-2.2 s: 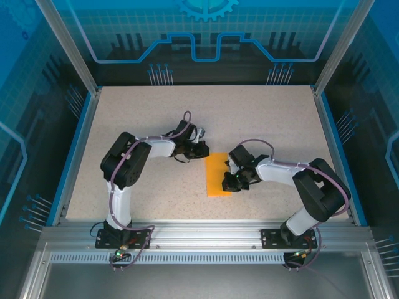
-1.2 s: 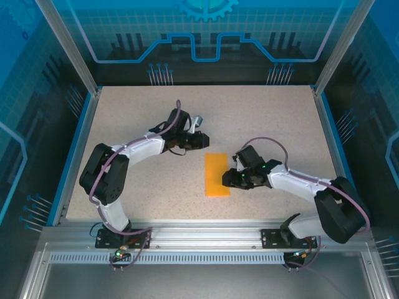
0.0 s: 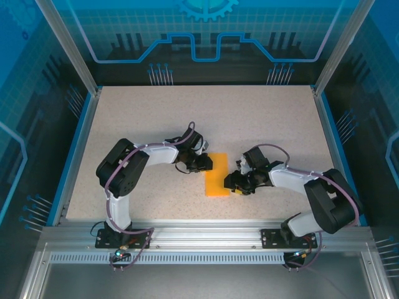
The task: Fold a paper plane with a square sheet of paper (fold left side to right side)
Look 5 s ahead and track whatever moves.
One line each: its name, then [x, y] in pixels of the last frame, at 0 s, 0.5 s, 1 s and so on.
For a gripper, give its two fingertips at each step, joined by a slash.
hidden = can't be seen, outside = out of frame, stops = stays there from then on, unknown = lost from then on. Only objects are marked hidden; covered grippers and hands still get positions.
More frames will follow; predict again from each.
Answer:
robot's left gripper: [208, 170]/[211, 170] [208, 170]/[211, 170] [208, 170]/[213, 169] [203, 158]/[214, 159] [205, 177]/[218, 187] [219, 185]/[232, 200] [214, 181]/[227, 195] [220, 183]/[226, 189] [222, 188]/[223, 189] [220, 187]/[221, 187] [218, 185]/[218, 185]
robot's right gripper: [224, 187]/[232, 190] [225, 187]/[231, 190] [221, 183]/[227, 186] [220, 177]/[226, 181] [219, 169]/[225, 172] [219, 167]/[224, 171] [219, 168]/[225, 172] [220, 169]/[225, 173] [221, 169]/[227, 172] [232, 163]/[238, 166] [233, 189]/[233, 189]

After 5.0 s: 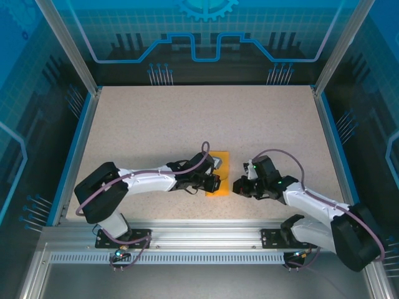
robot's left gripper: [218, 185]/[218, 185] [214, 180]/[215, 181] [211, 181]/[211, 181] [210, 180]/[210, 180] [209, 178]/[210, 178] stops
robot's right gripper: [232, 189]/[233, 189] [225, 191]/[225, 191] stops

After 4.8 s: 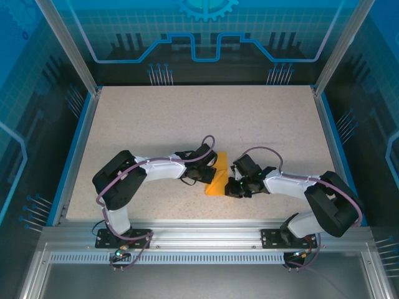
robot's left gripper: [209, 177]/[209, 177] [209, 177]/[209, 177] [209, 177]/[209, 177] [209, 177]/[209, 177] [209, 177]/[209, 177] [209, 177]/[209, 177] [204, 176]/[209, 177] [210, 181]/[214, 182] [213, 190]/[216, 191] [210, 192]/[214, 193] [209, 192]/[212, 193]
robot's right gripper: [227, 194]/[227, 194] [226, 193]/[226, 193] [226, 180]/[226, 180] [218, 172]/[218, 172] [217, 175]/[217, 175] [219, 177]/[219, 177] stops

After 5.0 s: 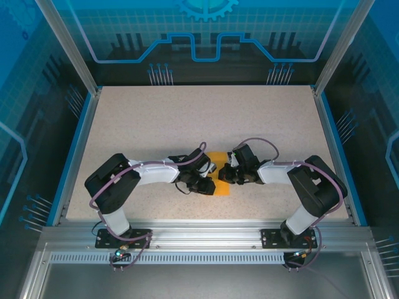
robot's right gripper: [219, 178]/[219, 178] [219, 178]/[219, 178] [219, 178]/[219, 178] [219, 178]/[219, 178] [219, 177]/[219, 177] [213, 182]/[213, 182] [213, 186]/[213, 186] [215, 185]/[215, 185] [223, 178]/[223, 178] [231, 171]/[231, 171] [219, 178]/[219, 178]

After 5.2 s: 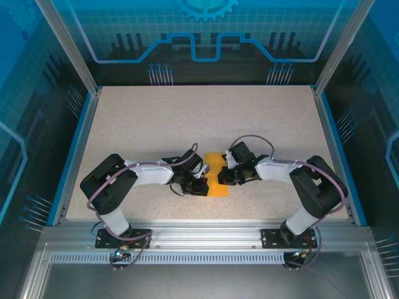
orange folded paper: [216, 174] [216, 174] [216, 174] [216, 174] [216, 174] [216, 174] [216, 174] [215, 173] [215, 172] [219, 156] [221, 134]
robot's left gripper: [206, 195]/[206, 195] [213, 187]/[214, 187] [211, 192]/[212, 192] [208, 194]/[209, 194] [205, 196]/[207, 197] [201, 181]/[209, 181] [204, 181]/[210, 181] [205, 176]/[206, 176] [203, 175]/[207, 176] [190, 161]/[207, 161] [193, 145]/[205, 145]
robot's right gripper: [219, 182]/[219, 182] [219, 182]/[219, 182] [219, 182]/[219, 182] [219, 182]/[219, 182] [219, 182]/[219, 182] [223, 169]/[228, 170] [229, 174]/[237, 175] [220, 177]/[228, 179] [212, 175]/[216, 176] [217, 162]/[217, 162] [223, 135]/[223, 135]

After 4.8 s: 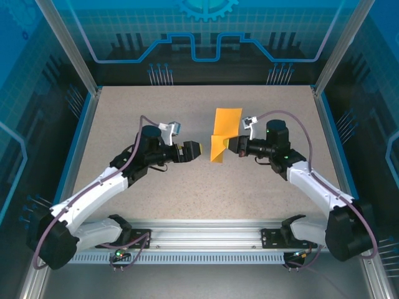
orange folded paper: [224, 135] [215, 131] [211, 130] [209, 134] [209, 144] [210, 156] [206, 170] [209, 173] stops
robot's left gripper: [187, 149]/[202, 148] [200, 142]/[209, 143] [204, 140]/[207, 140] [204, 141]/[205, 141] [206, 154]/[207, 154] [200, 163]/[200, 163] [204, 178]/[205, 178] [209, 177]/[215, 180] [207, 165]/[220, 168] [187, 173]/[201, 171] [196, 176]/[206, 174]
robot's right gripper: [225, 142]/[225, 142] [215, 136]/[215, 136] [212, 136]/[212, 135] [216, 139]/[217, 138] [257, 148]/[270, 151] [272, 159]/[295, 165] [270, 162]/[292, 168] [264, 164]/[286, 170] [253, 165]/[266, 169] [227, 169]/[239, 170] [224, 169]/[237, 168]

